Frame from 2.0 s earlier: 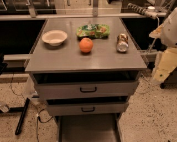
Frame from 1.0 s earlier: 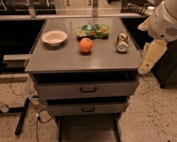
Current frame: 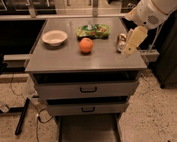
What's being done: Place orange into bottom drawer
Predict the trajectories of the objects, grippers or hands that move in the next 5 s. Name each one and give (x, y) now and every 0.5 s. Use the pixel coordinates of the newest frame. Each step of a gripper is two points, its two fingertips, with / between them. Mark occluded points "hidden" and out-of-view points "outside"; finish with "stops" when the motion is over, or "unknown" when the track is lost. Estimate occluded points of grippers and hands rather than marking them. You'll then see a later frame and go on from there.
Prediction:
robot gripper: (124, 56)/(125, 17) (117, 55)/(118, 17) (103, 52)/(107, 19) (93, 51)/(99, 22) (90, 52)/(97, 25) (88, 54)/(95, 27) (87, 54)/(94, 27) (83, 55)/(90, 29) (81, 55)/(87, 33) (80, 54)/(85, 35) (80, 52)/(84, 37)

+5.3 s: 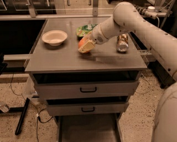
orange: (85, 46) (86, 46) (86, 46) (95, 51) (104, 58) (112, 71) (116, 84) (112, 88) (109, 97) (108, 107) (110, 111)
robot gripper: (79, 51)/(83, 38) (80, 51)/(84, 38) (80, 51)/(84, 39) (89, 57)/(93, 43) (97, 65)/(101, 49) (105, 78)/(110, 61) (108, 92)/(113, 73) (104, 96)/(109, 78) (103, 103)/(107, 87) (102, 113)/(107, 98) (104, 117)/(108, 103)

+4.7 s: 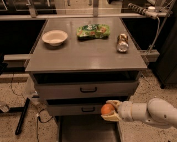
orange: (108, 110) (110, 112) (109, 112) (107, 115) (106, 118) (105, 121) (103, 121) (100, 124) (98, 126) (96, 128) (96, 128)
robot gripper: (102, 116)/(106, 102) (103, 117)/(108, 104) (103, 117)/(108, 105) (102, 120)/(106, 108) (101, 123)/(105, 112) (100, 125)/(104, 114) (98, 126)/(102, 115) (96, 128)/(99, 118) (94, 131)/(97, 120) (93, 133)/(95, 122) (93, 133)/(95, 122)

